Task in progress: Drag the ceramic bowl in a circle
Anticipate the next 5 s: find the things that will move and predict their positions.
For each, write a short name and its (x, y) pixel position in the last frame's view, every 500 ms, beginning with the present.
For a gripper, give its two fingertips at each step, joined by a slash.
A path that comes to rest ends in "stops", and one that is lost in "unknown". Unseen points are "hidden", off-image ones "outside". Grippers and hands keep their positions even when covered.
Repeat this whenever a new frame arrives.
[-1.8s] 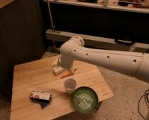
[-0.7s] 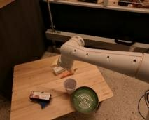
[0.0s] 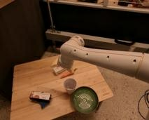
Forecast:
robot's right gripper: (69, 72)/(52, 67) (82, 68)/(64, 63) (99, 71)/(81, 66) (98, 71)/(81, 66) (104, 73)/(88, 67) (112, 79)/(101, 71) (109, 82)/(99, 77) (110, 84)/(95, 82) (108, 84)/(94, 83) (108, 86)/(95, 85) (108, 86)/(94, 84)

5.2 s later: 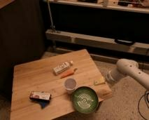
green ceramic bowl: (85, 100) (85, 100) (85, 100) (85, 100) (85, 100) (85, 100) (85, 100) (81, 99) (78, 89) (83, 84) (85, 84)
translucent plastic cup: (70, 86) (70, 86) (70, 86) (70, 86) (70, 86) (70, 86) (70, 86) (68, 84) (62, 79) (61, 79) (61, 78)
robot's right gripper: (108, 86)/(95, 85) (106, 89)/(98, 89) (104, 93)/(97, 93) (102, 95)/(95, 96) (100, 96)/(94, 97) (98, 96)/(91, 98) (94, 96)/(92, 97) (90, 91)/(89, 91) (86, 82)/(85, 82) (91, 77)/(90, 77) (105, 81)/(104, 81)

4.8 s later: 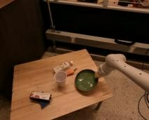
green ceramic bowl: (86, 81) (83, 88) (80, 96) (77, 104) (76, 91) (78, 81) (92, 80) (95, 92) (86, 98) (78, 94) (74, 86)
translucent plastic cup: (61, 78) (61, 78) (61, 78) (61, 78) (59, 77) (58, 75) (58, 75) (58, 75) (58, 75) (58, 75) (57, 75)
robot's right gripper: (100, 78)/(99, 78) (108, 88)/(107, 89) (97, 98)/(97, 99) (84, 96)/(83, 97) (78, 83)/(77, 83) (90, 72)/(89, 72) (105, 77)/(104, 77) (108, 91)/(107, 91) (95, 94)/(94, 94) (80, 87)/(79, 87) (81, 78)/(81, 78)

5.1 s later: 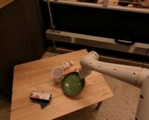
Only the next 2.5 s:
green ceramic bowl: (73, 84) (87, 80) (95, 86) (86, 95) (76, 98) (69, 95)
robot's right gripper: (83, 77)/(82, 77) (99, 75)/(98, 75) (105, 87)/(104, 87) (97, 97)/(96, 97) (82, 92)/(82, 92) (79, 79)/(78, 79)

